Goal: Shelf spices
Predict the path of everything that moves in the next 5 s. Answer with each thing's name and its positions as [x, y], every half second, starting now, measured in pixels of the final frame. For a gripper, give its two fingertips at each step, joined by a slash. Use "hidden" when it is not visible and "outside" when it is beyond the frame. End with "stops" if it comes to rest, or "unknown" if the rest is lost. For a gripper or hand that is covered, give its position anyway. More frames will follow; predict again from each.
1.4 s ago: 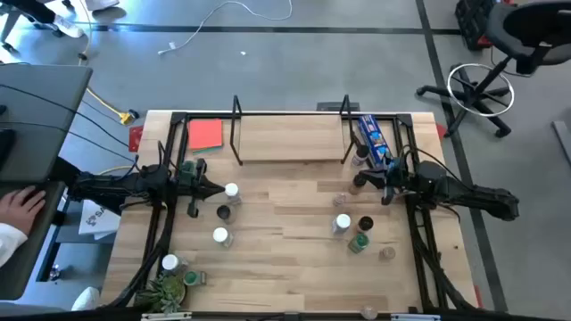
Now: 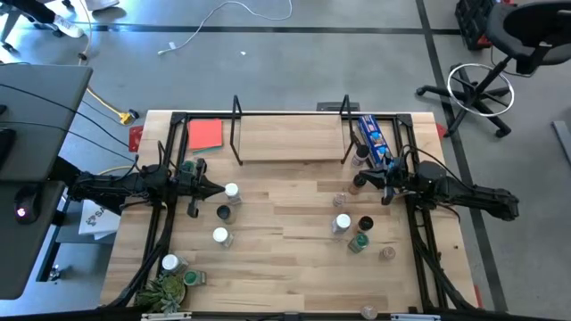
robot's left gripper: [225, 190]/[225, 190] [225, 190]/[225, 190] [225, 190]/[225, 190] [225, 190]/[225, 190] [225, 189]/[225, 189] [225, 176]/[225, 176] stops
robot's right gripper: [359, 173]/[359, 173] [359, 173]/[359, 173] [359, 173]/[359, 173] [381, 148]/[381, 148] [370, 141]/[370, 141] [365, 127]/[365, 127] [367, 131]/[367, 131] [374, 146]/[376, 139] [365, 159]/[366, 143] [360, 164]/[361, 148] [360, 163]/[361, 152]

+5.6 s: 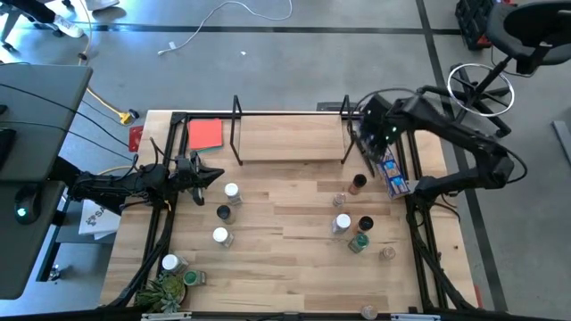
black-capped spice jar with purple label: hidden [355, 118] [320, 110] [320, 107] [321, 108] [322, 109] stops
robot's right gripper: [371, 149]/[376, 140] [348, 111]/[354, 102] [313, 111]/[318, 102] [315, 108]/[319, 101] [315, 108]/[319, 101] [317, 111]/[321, 103] [317, 113]/[321, 103] [318, 113]/[322, 102] [322, 114]/[326, 101] [337, 146]/[338, 131] [366, 198]/[366, 184]

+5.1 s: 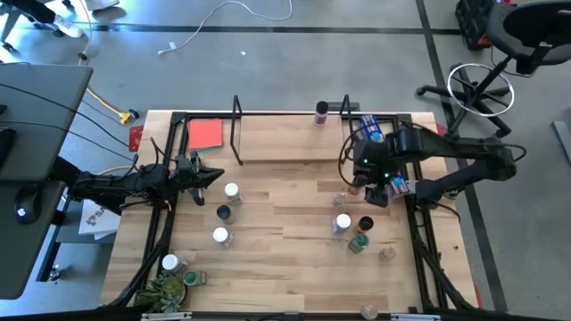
black-capped jar of brown spice: [357, 185] [357, 185] [357, 185] [357, 185] [357, 185] [351, 179] [313, 159] hidden hidden hidden hidden
robot's right gripper: [365, 199]/[366, 186] [362, 189]/[365, 173] [357, 186]/[357, 170] [357, 191]/[358, 175] [358, 188]/[359, 178] [351, 180]/[353, 171] [314, 157]/[316, 147] [318, 142]/[321, 133] [318, 135]/[321, 126] [324, 141]/[327, 132] [320, 137]/[323, 128]

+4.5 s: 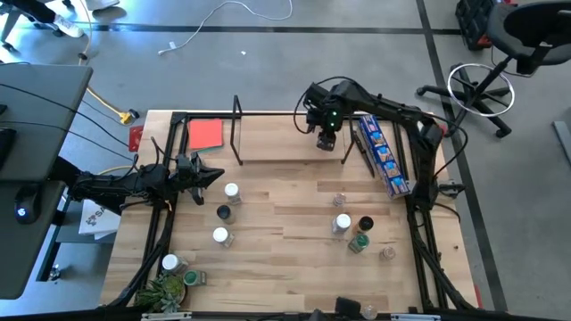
robot's right gripper: [324, 141]/[327, 132] [320, 137]/[323, 128] [318, 135]/[321, 126] [321, 138]/[324, 130] [319, 137]/[323, 127] [317, 135]/[322, 125] [317, 135]/[322, 125] [318, 129]/[324, 117] [320, 132]/[324, 119] [323, 150]/[324, 146] [322, 141]/[323, 138]

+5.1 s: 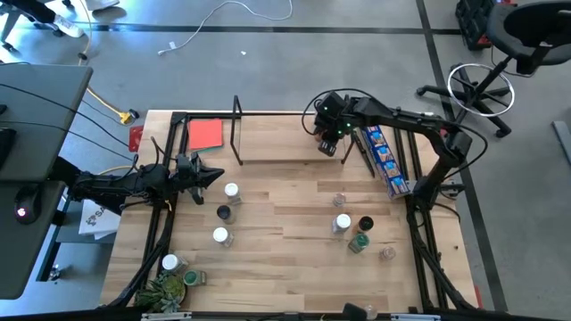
black-capped jar of orange spice: [364, 226] [364, 226] [364, 226] [364, 226] [364, 226] [364, 226] [364, 226] [365, 216] [366, 204] hidden hidden
robot's right gripper: [321, 140]/[323, 137] [319, 133]/[320, 130] [319, 131]/[320, 128] [321, 130]/[322, 126] [343, 180]/[343, 176] [374, 236]/[365, 220] [368, 234]/[362, 218] [366, 233]/[362, 218] [374, 220]/[372, 208] [341, 163]/[345, 154] [320, 143]/[325, 135]

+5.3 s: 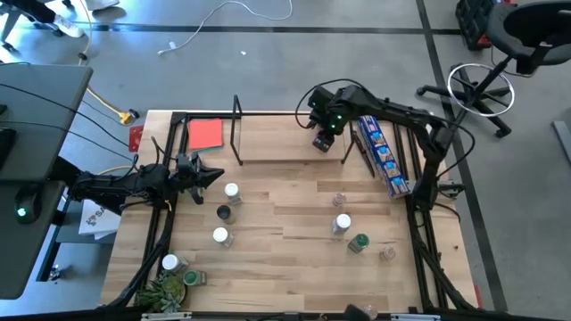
robot's left gripper: [224, 171]/[224, 171] [224, 171]/[224, 171] [224, 171]/[224, 171] [224, 171]/[224, 171] [224, 171]/[224, 171] [224, 171]/[224, 171] [224, 171]/[224, 171] [224, 171]/[224, 171] [212, 155]/[212, 155] [179, 118]/[179, 118] [213, 200]/[214, 200]
robot's right gripper: [322, 143]/[328, 135] [318, 139]/[326, 129] [322, 133]/[330, 124] [319, 130]/[328, 120] [333, 131]/[341, 121] [334, 140]/[342, 129] [324, 140]/[332, 130] [328, 144]/[332, 131] [327, 169]/[333, 158] [318, 152]/[325, 142] [322, 148]/[328, 137]

